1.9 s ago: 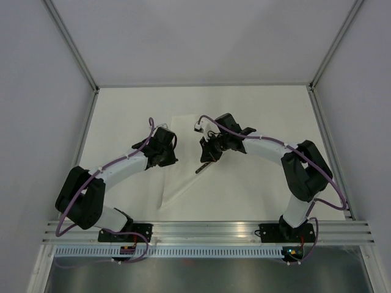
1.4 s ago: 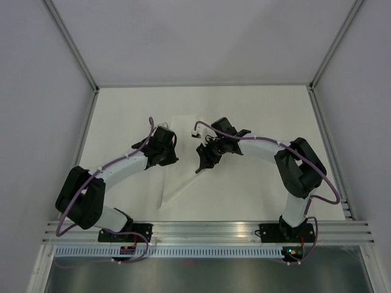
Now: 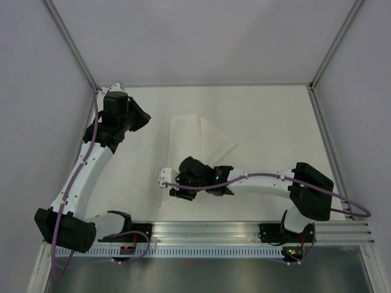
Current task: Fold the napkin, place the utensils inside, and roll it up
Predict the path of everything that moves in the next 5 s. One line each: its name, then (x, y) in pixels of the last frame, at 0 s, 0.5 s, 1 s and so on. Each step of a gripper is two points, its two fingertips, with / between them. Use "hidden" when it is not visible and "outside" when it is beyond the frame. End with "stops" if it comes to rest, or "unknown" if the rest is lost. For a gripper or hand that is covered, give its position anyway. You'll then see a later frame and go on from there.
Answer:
robot's left gripper: (148, 118)/(150, 117) (146, 126)/(147, 125) (146, 129)/(148, 128) (146, 129)/(148, 128) (146, 129)/(148, 128) (147, 131)/(148, 130) (148, 132)/(150, 131) stops
robot's right gripper: (177, 196)/(177, 188) (173, 210)/(172, 203) (168, 212)/(167, 205) (164, 212)/(163, 206) (162, 212)/(162, 207) (162, 211)/(161, 205) (163, 209)/(163, 202) (166, 209)/(165, 201) (162, 207)/(162, 199) (162, 204)/(162, 202) (163, 191)/(163, 191)

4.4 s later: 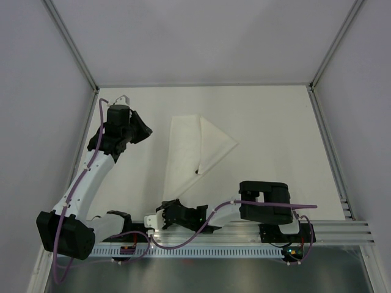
white cloth napkin: (194, 151) (195, 148) (196, 146) (199, 143) stops
robot's left gripper: (149, 132)/(151, 131) (150, 131)/(152, 130) (151, 133)/(153, 132) (156, 131)/(158, 130) (172, 132)/(173, 131) (192, 154)/(194, 153) (206, 160)/(206, 160) (195, 159)/(195, 159) (187, 153)/(187, 153) (182, 150)/(182, 150) (186, 149)/(186, 149)
robot's right gripper: (162, 205)/(162, 202) (163, 195)/(163, 195) (177, 159)/(177, 159) (203, 135)/(203, 135) (217, 133)/(217, 133) (215, 138)/(215, 138) (208, 134)/(208, 134) (204, 135)/(204, 135) (205, 137)/(205, 137) (199, 141)/(199, 141) (211, 137)/(211, 137)

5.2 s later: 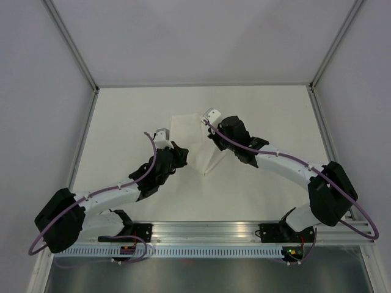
robot's left gripper: (188, 150)/(188, 150) (203, 154)/(203, 154) (209, 158)/(209, 158) (214, 159)/(214, 159) (216, 160)/(216, 160) (218, 160)/(218, 160) (223, 150)/(223, 150) (234, 149)/(243, 152) (220, 149)/(230, 154) (224, 150)/(233, 155) (224, 150)/(231, 155)
robot's right gripper: (215, 136)/(215, 136) (220, 140)/(220, 140) (226, 140)/(226, 140) (228, 140)/(231, 138) (232, 136)/(236, 134) (236, 136)/(239, 134) (240, 123)/(243, 122) (257, 112)/(260, 111) (272, 112)/(275, 112) (275, 113)/(277, 113) (277, 115)/(279, 116)

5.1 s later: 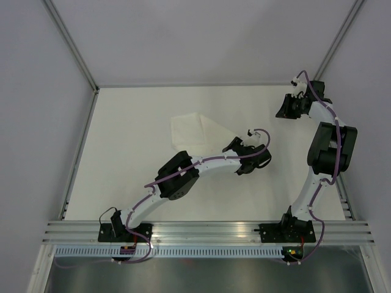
white cloth napkin: (202, 139) (202, 139) (202, 139) (202, 139) (202, 139) (202, 140) (207, 148) (212, 163) (210, 166) stops
robot's left gripper: (224, 150)/(231, 155) (222, 150)/(228, 153) (222, 151)/(227, 153) (224, 152)/(227, 153) (226, 153)/(227, 153) (227, 153)/(227, 153) (230, 163)/(230, 163) (225, 182)/(225, 182) (221, 186)/(221, 186) stops
robot's right gripper: (277, 116)/(279, 116) (278, 117)/(279, 117) (278, 117)/(279, 117) (278, 117)/(279, 117) (278, 117)/(278, 117) (276, 120)/(277, 120) (275, 124)/(275, 124) (272, 141)/(273, 140) (253, 166)/(254, 157) (233, 183)/(231, 172) (226, 188)/(224, 179)

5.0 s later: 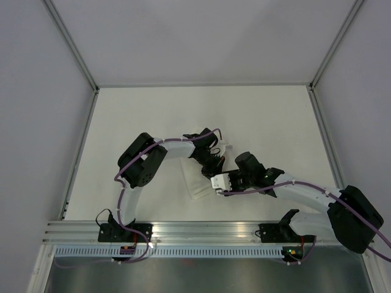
robot's left gripper: (221, 186)/(221, 186) (221, 186)/(221, 186) (221, 186)/(221, 186) (219, 185)/(219, 185) (215, 180)/(219, 182) (193, 157)/(201, 158) (175, 152)/(185, 153) (189, 159)/(199, 166) (211, 168)/(220, 180) (214, 178)/(220, 190) (213, 181)/(218, 192)

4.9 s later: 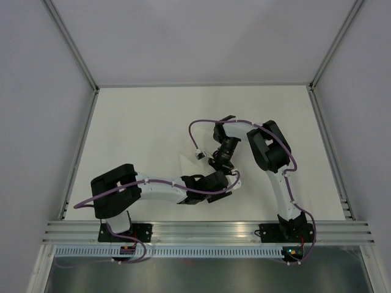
white cloth napkin: (206, 168) (206, 168) (206, 167) (208, 166) (212, 169) (209, 172) (208, 172) (208, 172) (207, 173) (205, 174) (205, 178)
robot's left gripper: (213, 182)/(218, 192) (214, 183)/(216, 188) (216, 185)/(216, 187) (217, 186)/(218, 188) (216, 188)/(216, 189) (214, 190)/(214, 190) (214, 191)/(214, 191) (214, 189)/(214, 189) (214, 188)/(214, 188) (212, 187)/(214, 189) (209, 187)/(210, 187)
robot's right gripper: (222, 185)/(222, 185) (222, 186)/(222, 186) (223, 186)/(223, 185) (222, 167)/(222, 163) (235, 142)/(237, 139) (244, 148)/(245, 142) (237, 167)/(237, 165) (230, 169)/(229, 168) (233, 177)/(231, 172) (232, 181)/(229, 175) (228, 176)/(227, 172)

